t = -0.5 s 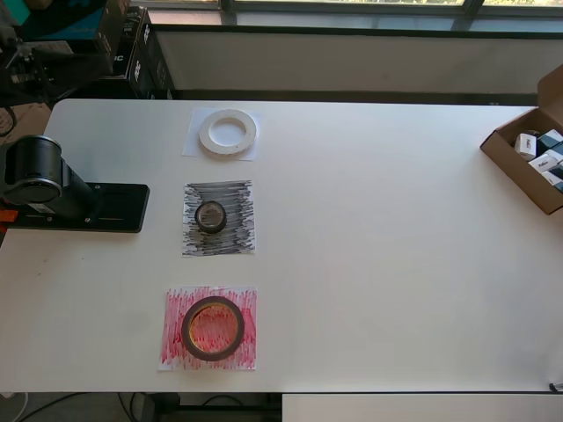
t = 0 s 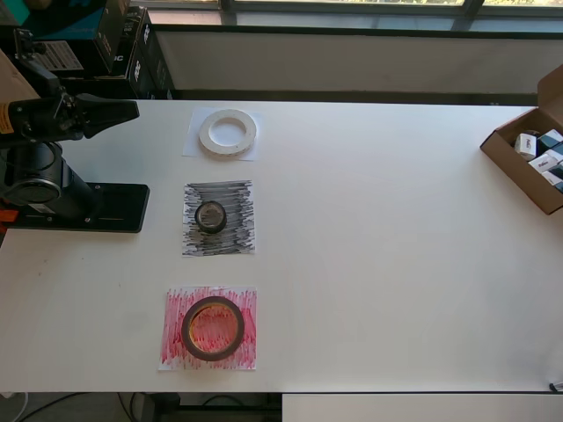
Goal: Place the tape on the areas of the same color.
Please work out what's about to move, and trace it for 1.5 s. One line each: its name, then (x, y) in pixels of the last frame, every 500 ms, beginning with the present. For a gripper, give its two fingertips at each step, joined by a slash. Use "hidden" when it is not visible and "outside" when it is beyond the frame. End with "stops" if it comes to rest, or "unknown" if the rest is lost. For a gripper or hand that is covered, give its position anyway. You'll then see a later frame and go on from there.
robot's right gripper: (136, 110)/(136, 110) (148, 121)/(148, 121) (153, 134)/(153, 134) (154, 136)/(154, 136)

